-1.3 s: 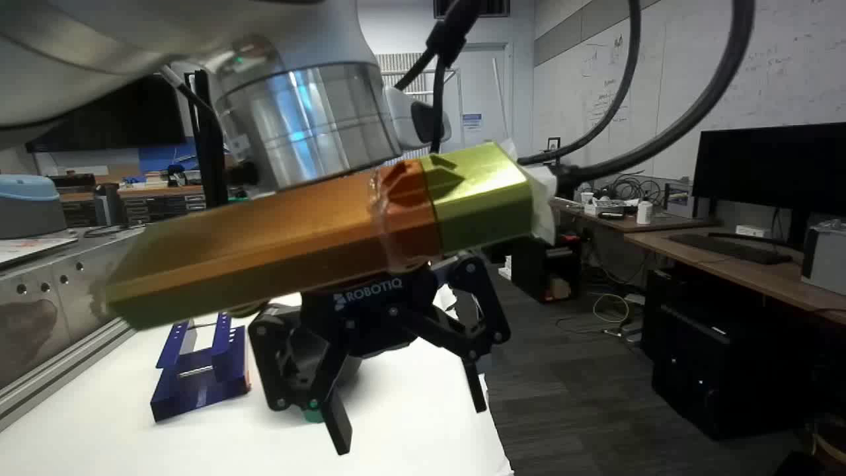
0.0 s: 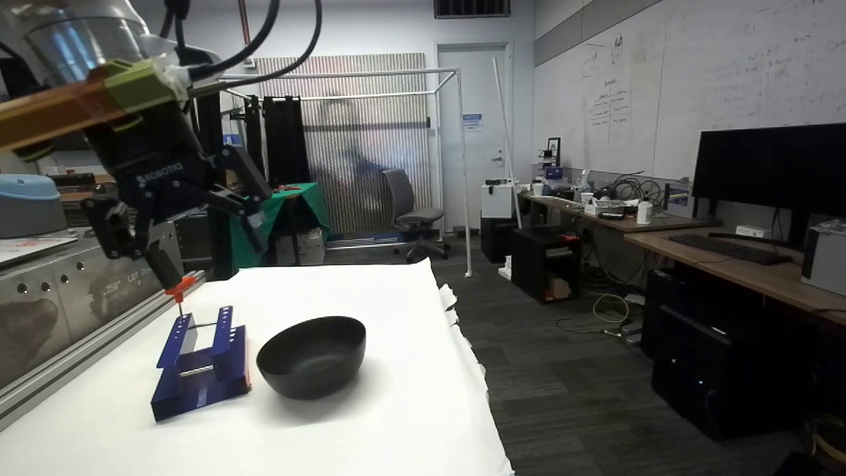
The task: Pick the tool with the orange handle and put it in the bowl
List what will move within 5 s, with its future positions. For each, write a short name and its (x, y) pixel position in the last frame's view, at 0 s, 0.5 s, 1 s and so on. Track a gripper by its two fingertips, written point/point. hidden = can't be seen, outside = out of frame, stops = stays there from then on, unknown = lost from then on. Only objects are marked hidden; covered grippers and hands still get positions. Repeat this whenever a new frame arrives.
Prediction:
orange-handled T hex key: (182, 309) (182, 309) (182, 309) (182, 309) (182, 309) (185, 309) (186, 308) (184, 303) (186, 287) (197, 267) (233, 269)
gripper: (259, 251)/(178, 284) (219, 281)/(155, 301) (203, 292)/(147, 304) (197, 293)/(146, 304) (203, 291)/(170, 299) (200, 292)/(190, 295) (199, 290)/(195, 291) (199, 286)/(194, 287) (198, 268)/(193, 270) (211, 245)/(206, 247) (247, 246)/(243, 249)

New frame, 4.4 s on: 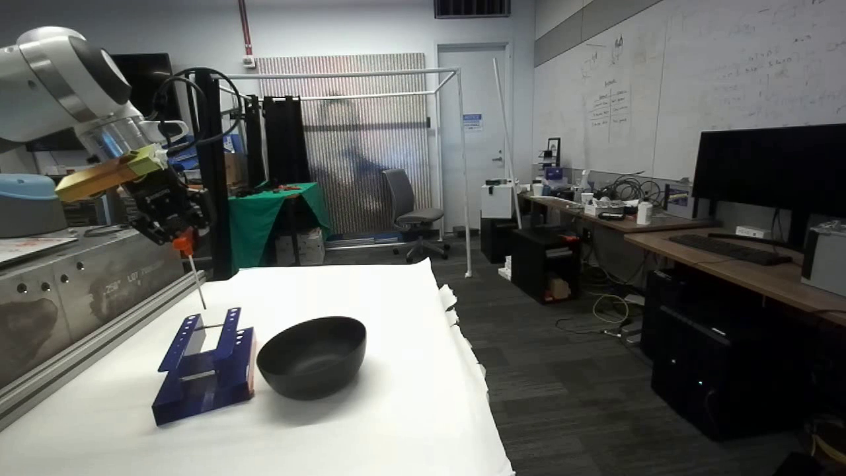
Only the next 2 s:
orange-handled T hex key: (190, 267) (226, 269) (260, 274) (279, 291) (286, 315)
gripper: (205, 248)/(201, 250) (239, 244)/(235, 246) (275, 255)/(271, 257) (298, 273)/(294, 276) (299, 298)/(294, 300)

